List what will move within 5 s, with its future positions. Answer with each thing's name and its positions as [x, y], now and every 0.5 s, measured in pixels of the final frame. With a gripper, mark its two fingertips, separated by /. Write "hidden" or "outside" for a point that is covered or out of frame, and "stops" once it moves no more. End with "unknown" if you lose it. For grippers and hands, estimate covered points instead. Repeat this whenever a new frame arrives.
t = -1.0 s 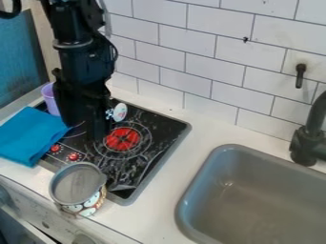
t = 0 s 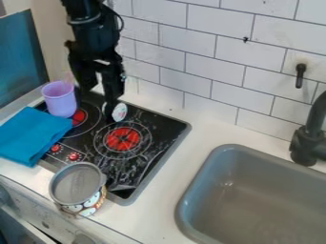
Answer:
black and white toy sushi roll: [115, 110] [115, 110] [115, 110] [115, 110] [114, 109] [114, 108] [111, 108] [103, 109] [75, 111] [53, 121] [53, 130]
black robot gripper: [86, 90]/[114, 100] [92, 87]/[118, 98] [97, 92]/[122, 102] [97, 95]/[120, 105] [99, 99]/[119, 109] [100, 103]/[119, 112] [98, 106]/[114, 115] [91, 107]/[105, 115] [63, 111]/[77, 118] [40, 123]/[55, 130] [39, 130]/[56, 138]

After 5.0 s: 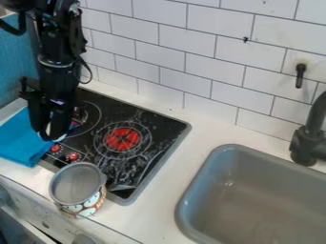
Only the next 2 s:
black and white toy sushi roll: [53, 130] [70, 130] [75, 134] stops
black robot gripper: [39, 130]/[56, 138] [57, 131]/[73, 138] [61, 133]/[82, 142] [55, 126]/[83, 138] [47, 115]/[80, 127]

